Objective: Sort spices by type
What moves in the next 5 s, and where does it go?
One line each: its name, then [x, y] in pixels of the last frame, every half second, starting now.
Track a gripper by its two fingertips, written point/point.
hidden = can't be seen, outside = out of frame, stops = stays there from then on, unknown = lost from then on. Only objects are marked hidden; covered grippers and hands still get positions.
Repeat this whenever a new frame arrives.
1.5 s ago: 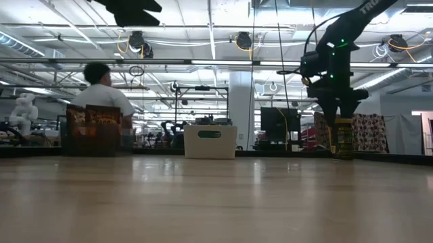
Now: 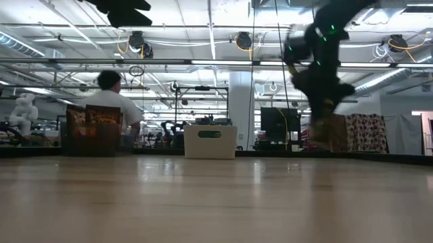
dark seasoning shaker with yellow lid: [321, 131] [244, 114] [168, 97] [163, 102] [175, 114] [178, 120] [179, 125] [180, 130] stops
robot's left gripper: [153, 23]/[151, 8] [143, 21]/[134, 2] [121, 43]/[104, 24] [115, 45]/[97, 24] [119, 51]/[107, 30] [123, 55]/[113, 34] [123, 56]/[114, 35] [156, 59]/[148, 36] [180, 89]/[174, 74] [186, 99]/[183, 90] [191, 113]/[189, 106]
robot's right gripper: [317, 120]/[327, 122] [260, 73]/[272, 82] [156, 72]/[171, 83] [167, 101]/[182, 107] [174, 107]/[184, 111] [170, 104]/[181, 110] [171, 90]/[183, 98] [199, 48]/[206, 56] [243, 24]/[246, 33] [281, 32]/[285, 43] [283, 31]/[286, 41]

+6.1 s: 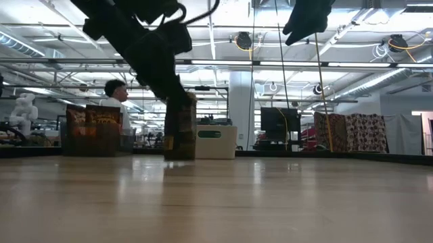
robot's left gripper: [191, 110]/[190, 105] [163, 44]/[154, 24] outside outside outside outside outside outside outside outside outside
robot's right gripper: [284, 34]/[288, 43] [285, 35]/[289, 45] [265, 12]/[275, 31] [250, 8]/[264, 31] [243, 2]/[258, 28] outside/[256, 26] outside/[256, 26] [242, 0]/[256, 26] [243, 1]/[257, 27] stops

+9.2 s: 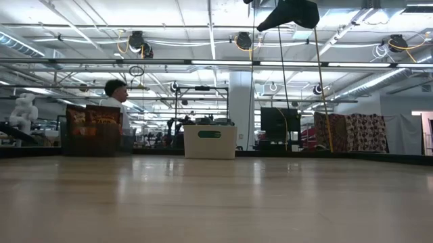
robot's left gripper: outside outside outside outside outside outside outside outside [119, 34]/[119, 33] [119, 57]/[119, 56] [121, 57]/[121, 56]
robot's right gripper: [246, 5]/[258, 29] [250, 10]/[263, 33] [250, 11]/[263, 33] [250, 11]/[263, 33] [249, 10]/[262, 33] outside/[245, 13] outside outside [268, 34]/[268, 34] [274, 52]/[274, 52] [279, 46]/[279, 46]

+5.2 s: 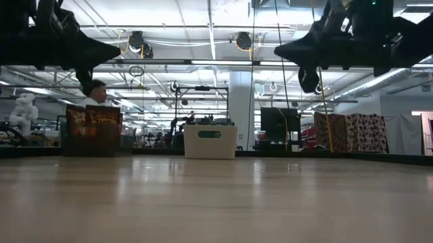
robot's left gripper: [121, 52]/[121, 51] [121, 53]/[121, 52] [123, 57]/[123, 56] [123, 61]/[123, 60] stops
robot's right gripper: [274, 49]/[274, 49] [294, 52]/[294, 52] [312, 62]/[312, 62] [318, 80]/[318, 80] [323, 91]/[323, 91] [325, 98]/[325, 98] stops

